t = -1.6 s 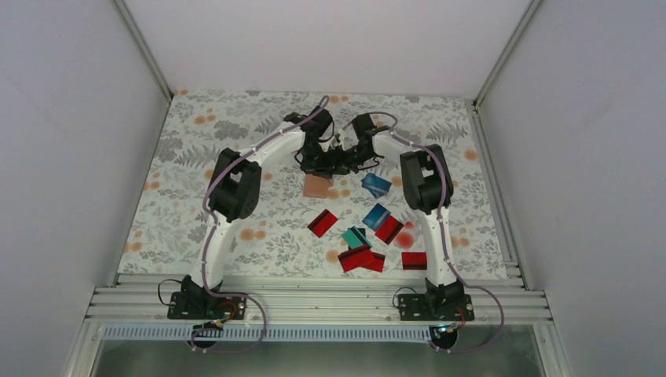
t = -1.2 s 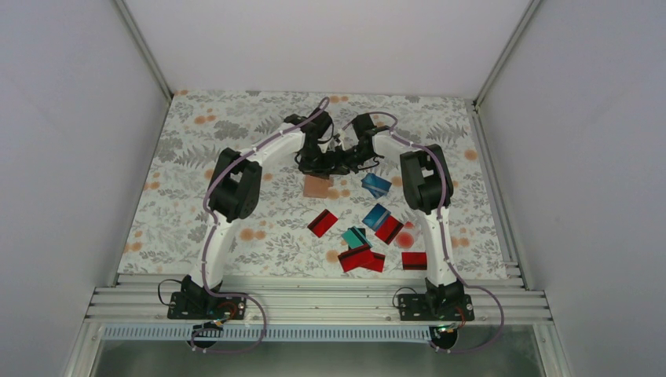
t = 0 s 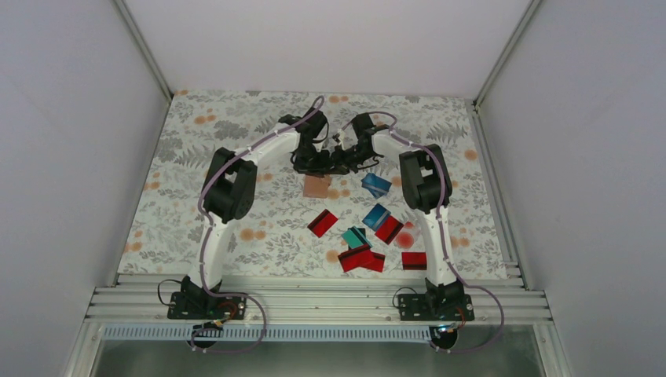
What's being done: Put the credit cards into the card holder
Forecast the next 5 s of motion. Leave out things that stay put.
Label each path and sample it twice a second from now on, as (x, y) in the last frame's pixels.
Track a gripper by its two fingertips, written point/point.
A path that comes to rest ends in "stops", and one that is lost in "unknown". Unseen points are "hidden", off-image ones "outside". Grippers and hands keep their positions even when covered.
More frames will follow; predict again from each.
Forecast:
robot's left gripper: (322, 176)/(322, 176) (320, 178)/(321, 178) (319, 179)/(320, 179) (319, 180)/(319, 180) (318, 181)/(319, 181) (318, 182)/(319, 182) (318, 183)/(318, 183) (300, 168)/(326, 171) (254, 102)/(289, 102) (214, 137)/(249, 142) (207, 165)/(238, 168)
robot's right gripper: (323, 173)/(324, 173) (323, 173)/(323, 173) (323, 173)/(323, 174) (323, 173)/(323, 174) (323, 173)/(323, 174) (322, 173)/(323, 174) (322, 173)/(323, 173) (317, 156)/(332, 161) (332, 89)/(361, 90) (373, 117)/(407, 117) (396, 169)/(427, 164)

